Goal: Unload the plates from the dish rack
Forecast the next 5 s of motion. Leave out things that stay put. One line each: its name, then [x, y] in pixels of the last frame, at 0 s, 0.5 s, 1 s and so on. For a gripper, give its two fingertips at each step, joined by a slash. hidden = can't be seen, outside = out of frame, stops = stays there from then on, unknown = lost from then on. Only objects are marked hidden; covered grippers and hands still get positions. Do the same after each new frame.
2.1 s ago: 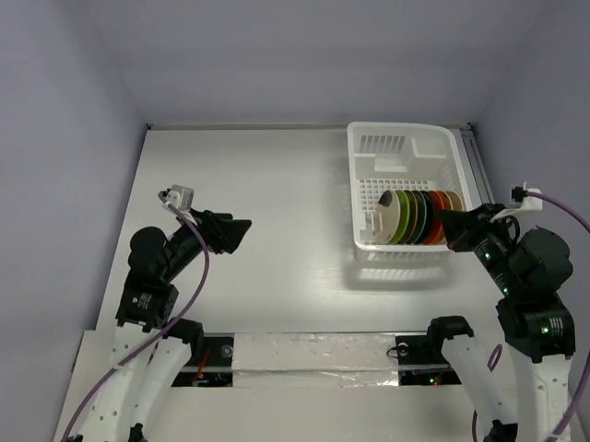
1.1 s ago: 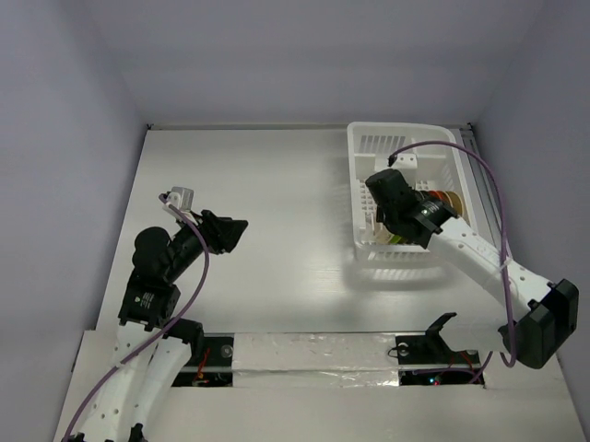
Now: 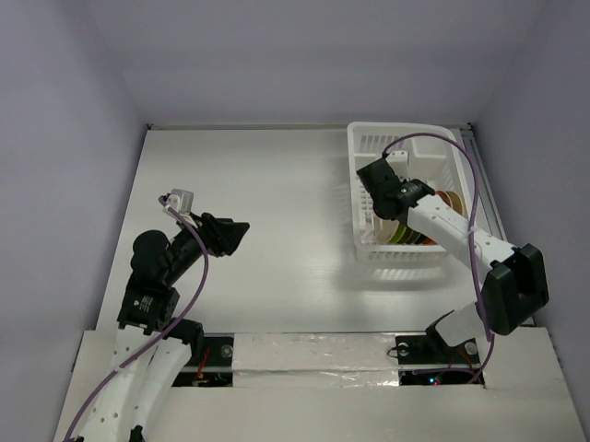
cream plate with black patch: [386, 216] [388, 215] [390, 198] [344, 187] [273, 207] [253, 231] stops
left gripper: [250, 224]/[248, 227] [251, 226]/[250, 229] [250, 225]/[248, 229] [241, 222]/[240, 225] [236, 220]/[234, 224] [239, 220]/[237, 225] stops
right gripper: [384, 213]/[395, 215] [385, 209]/[390, 210] [384, 196]/[388, 197] [354, 193]/[356, 191] [292, 206]/[292, 202] [274, 226]/[273, 221] [279, 233]/[277, 226] [361, 198]/[372, 195] [392, 211]/[407, 214] stops

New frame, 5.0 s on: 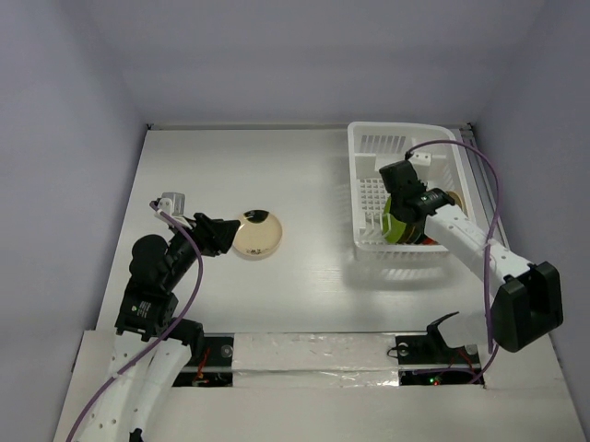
lime green plate: [397, 217] [395, 215] [397, 208] [385, 185] [321, 175] [254, 216] [256, 228] stops
right gripper: [392, 213]/[405, 215] [393, 210]/[399, 211] [392, 202]/[397, 203] [385, 185]/[388, 184] [342, 180]/[341, 174] [271, 212]/[271, 208] [273, 225]/[265, 220] [297, 221]/[291, 211] [352, 213]/[358, 209] [393, 209]/[408, 212] [397, 210]/[407, 212]

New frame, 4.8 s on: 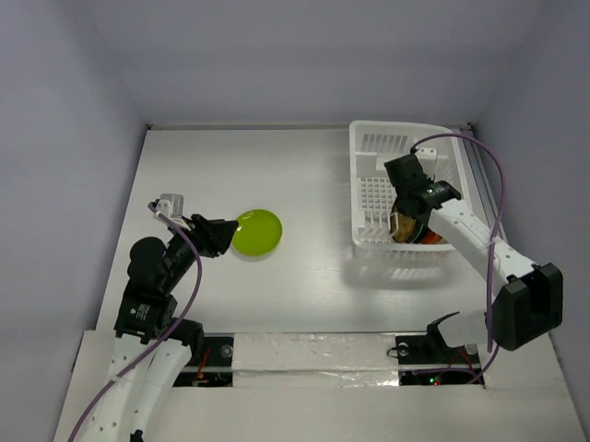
yellow patterned plate: [405, 216] [405, 216] [402, 216] [398, 195] [311, 186] [267, 212] [255, 230] stops
right gripper: [395, 209]/[409, 212] [398, 211]/[404, 213] [393, 208]/[398, 209] [389, 195]/[393, 196] [331, 189]/[330, 184] [288, 210]/[287, 206] [283, 227]/[274, 220] [337, 209]/[337, 196] [400, 211]/[413, 212] [407, 210]/[422, 213] [408, 208]/[421, 211]

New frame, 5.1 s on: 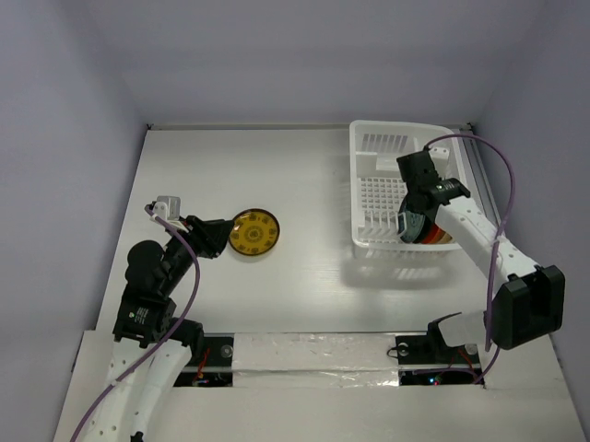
blue patterned plate: [413, 216] [414, 213] [414, 208] [384, 184] [281, 195] [255, 220] [253, 230] stops
right gripper: [408, 208]/[421, 211] [410, 207]/[417, 209] [406, 201]/[411, 202] [390, 191]/[391, 188] [304, 195]/[303, 190] [275, 217]/[274, 213] [277, 229]/[268, 225] [334, 217]/[336, 209] [421, 212]/[435, 215] [420, 209]/[432, 211] [420, 206]/[426, 207]

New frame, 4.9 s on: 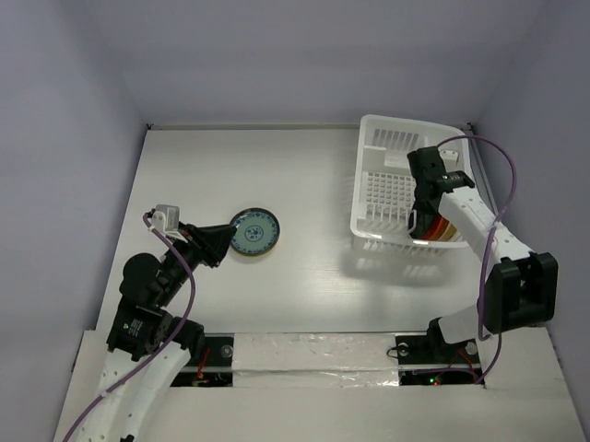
black plate: [423, 213] [423, 208] [401, 186] [290, 212] [251, 226] [250, 230] stops
right gripper: [420, 206]/[427, 208] [414, 201]/[419, 202] [397, 189]/[401, 190] [306, 213]/[306, 210] [274, 227]/[272, 222] [273, 234]/[270, 227] [281, 233]/[276, 226] [339, 212]/[340, 201] [410, 207]/[422, 209] [427, 209]/[444, 214] [428, 207]/[442, 211]

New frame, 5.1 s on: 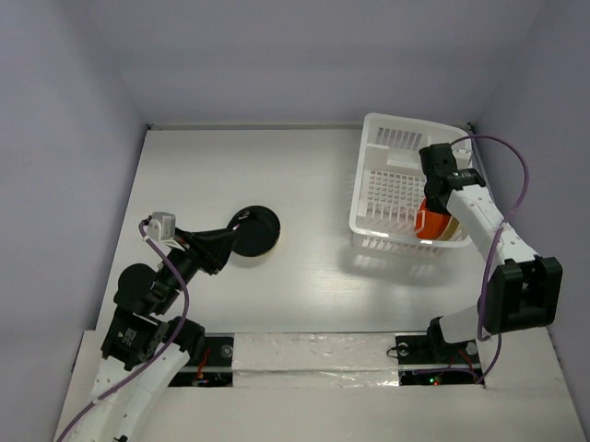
orange plate: [431, 214] [435, 212] [427, 188] [290, 191] [247, 222] [251, 229] stops
right gripper: [429, 207]/[442, 211] [429, 203]/[434, 204] [421, 185]/[426, 186] [314, 193]/[313, 188] [270, 220]/[269, 216] [284, 229]/[276, 222] [354, 209]/[359, 199] [407, 210]/[418, 209] [430, 209]/[443, 212] [432, 207]/[440, 210] [433, 205]/[439, 207]

